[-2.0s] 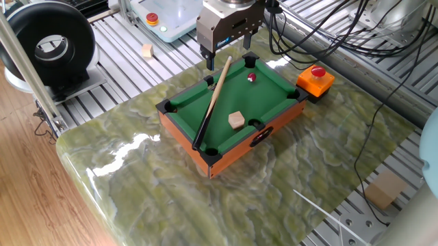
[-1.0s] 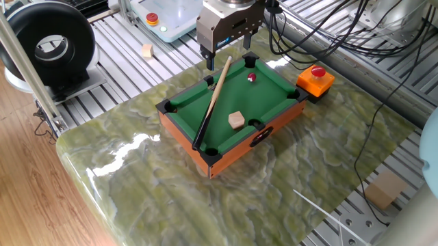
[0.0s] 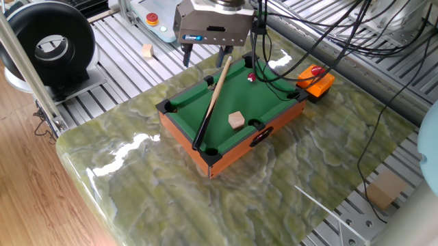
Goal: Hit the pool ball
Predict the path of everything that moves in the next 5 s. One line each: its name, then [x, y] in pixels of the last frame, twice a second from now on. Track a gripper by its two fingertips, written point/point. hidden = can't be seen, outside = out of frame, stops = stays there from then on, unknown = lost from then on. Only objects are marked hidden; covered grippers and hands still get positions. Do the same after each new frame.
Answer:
gripper: [201, 65]/[204, 65] [211, 63]/[214, 63] [218, 59]/[220, 59] [215, 56]/[218, 55] [216, 57]/[219, 57] [221, 56]/[223, 55] [225, 59]/[225, 58] [226, 67]/[227, 65] [238, 69]/[239, 68] [232, 67]/[233, 65] [217, 71]/[218, 69]

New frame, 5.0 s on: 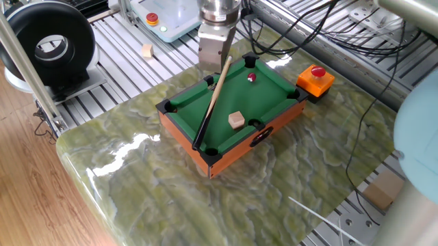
gripper: [218, 71]/[218, 69] [214, 75]/[215, 73] [208, 81]/[208, 79] [202, 90]/[202, 88] [197, 95]/[196, 93] [200, 87]/[198, 85] [203, 85]/[201, 84] [205, 87]/[203, 85] [206, 87]/[203, 86] [206, 86]/[204, 85] [202, 85]/[200, 84]

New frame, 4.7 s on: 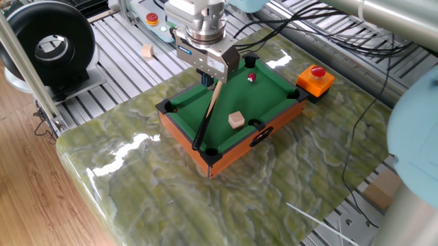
gripper: [205, 84]/[203, 83] [198, 88]/[196, 87] [199, 90]/[196, 89] [197, 89]/[194, 88] [193, 89]/[191, 87] [192, 92]/[190, 91] [194, 95]/[192, 94] [199, 94]/[196, 93] [197, 92]/[194, 92] [200, 94]/[194, 92] [205, 95]/[189, 91]

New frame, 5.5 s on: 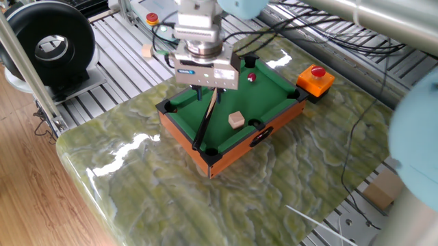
gripper: [214, 101]/[197, 99] [218, 110]/[208, 109] [214, 112]/[206, 110] [211, 112]/[194, 108] [209, 114]/[193, 110] [208, 114]/[200, 112] [212, 109]/[204, 107] [212, 108]/[204, 107] [208, 109]/[205, 109] [213, 111]/[211, 110] [216, 112]/[213, 111]

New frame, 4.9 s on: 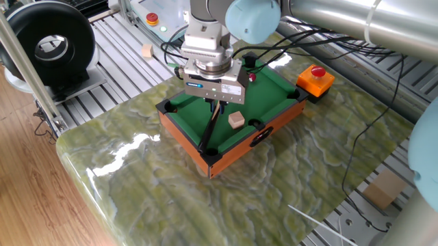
wooden pool cue with black handle: [218, 105] [217, 103] [217, 100] [214, 87] [210, 71] [209, 56] [224, 50] [234, 47] [237, 47] [233, 46] [224, 46]
gripper: [216, 112]/[213, 111] [214, 110]/[212, 110] [214, 107]/[211, 106] [211, 97]/[209, 96] [200, 73]/[198, 71] [198, 62]/[197, 60] [213, 54]/[212, 52] [225, 50]/[225, 48] [224, 48]/[224, 46] [218, 48]/[218, 46] [211, 47]/[211, 45]

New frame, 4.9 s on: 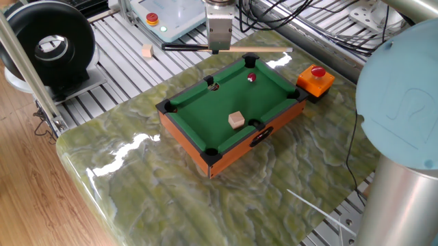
wooden pool cue with black handle: [227, 49] [215, 38] [207, 35] [211, 36] [201, 36] [199, 38] [200, 38] [198, 39] [193, 39] [185, 36] [183, 37]
gripper: [213, 49]/[213, 48] [202, 38]/[202, 36] [194, 34]/[194, 32] [201, 34]/[202, 32] [189, 33]/[190, 31] [185, 35]/[186, 34] [189, 35]/[190, 34] [186, 36]/[187, 34] [181, 37]/[182, 35] [173, 32]/[174, 31] [174, 35]/[175, 33]

